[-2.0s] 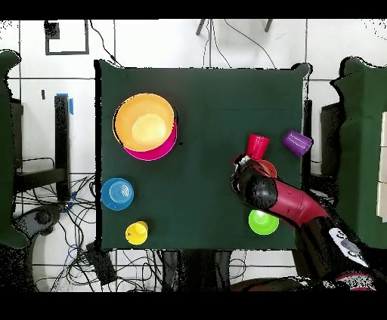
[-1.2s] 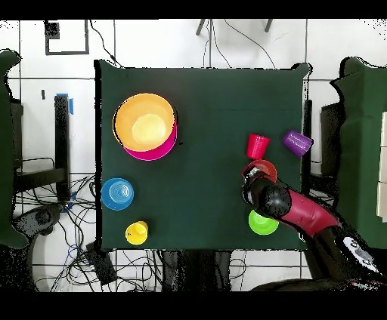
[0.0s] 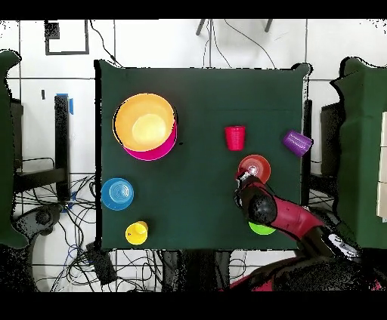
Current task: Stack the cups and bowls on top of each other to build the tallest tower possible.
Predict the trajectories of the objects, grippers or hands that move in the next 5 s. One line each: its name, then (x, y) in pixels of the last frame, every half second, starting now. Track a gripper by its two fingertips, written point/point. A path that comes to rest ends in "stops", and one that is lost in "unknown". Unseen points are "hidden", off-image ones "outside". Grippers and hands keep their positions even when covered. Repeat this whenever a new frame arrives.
red plastic cup: (235, 138) (237, 138) (245, 138) (255, 139) (264, 141) (264, 142) (261, 141) (258, 140) (255, 139) stops
red-orange bowl: (254, 170) (255, 174) (256, 175) (256, 175) (256, 175) (256, 175) (255, 176) (246, 180) (250, 176) (254, 169) (255, 168)
gripper: (244, 170)/(251, 177) (250, 175)/(257, 182) (256, 175)/(262, 182) (258, 172)/(265, 180) (255, 170)/(262, 178) (241, 168)/(249, 175) (230, 173)/(238, 180) (226, 178)/(233, 185) (229, 176)/(237, 183) (236, 173)/(244, 180) (238, 173)/(246, 181)

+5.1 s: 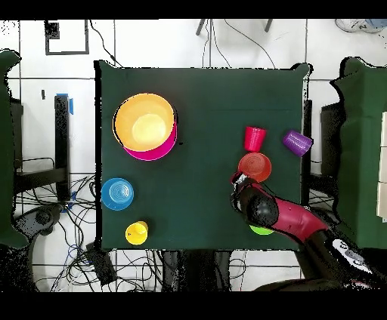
gripper: (239, 173)/(246, 180) (241, 171)/(249, 178) (247, 168)/(255, 176) (254, 169)/(262, 177) (255, 156)/(262, 164) (254, 143)/(261, 151) (252, 137)/(260, 145) (251, 135)/(259, 143) (248, 134)/(256, 142) (238, 134)/(246, 142) (231, 137)/(239, 144)

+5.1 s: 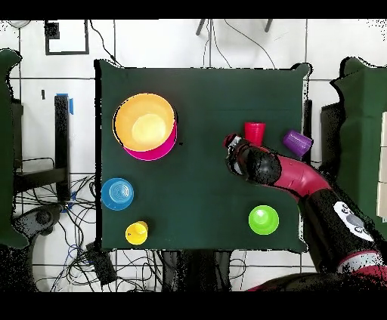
red-orange bowl: (258, 163) (258, 163) (258, 163) (258, 163) (258, 162) (258, 162) (258, 162) (257, 162) (253, 164) (247, 169) (250, 167)
gripper: (229, 138)/(237, 145) (230, 138)/(238, 145) (240, 134)/(248, 142) (240, 136)/(248, 143) (236, 139)/(244, 146) (235, 144)/(242, 151) (236, 147)/(243, 154) (236, 153)/(244, 160) (233, 157)/(240, 164) (232, 159)/(239, 165) (237, 157)/(242, 162)

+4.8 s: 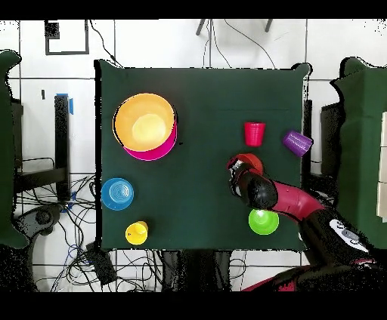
red-orange bowl: (248, 168) (256, 165) (262, 164) (270, 167) (280, 176) (278, 176) (267, 172) (258, 166) (247, 155) (234, 152) (225, 152)
gripper: (233, 158)/(241, 165) (243, 155)/(246, 158) (248, 154)/(250, 156) (263, 157)/(263, 157) (276, 168)/(276, 168) (274, 167)/(274, 167) (263, 164)/(263, 164) (257, 156)/(257, 156) (248, 145)/(248, 145) (228, 142)/(228, 142) (219, 143)/(219, 143)

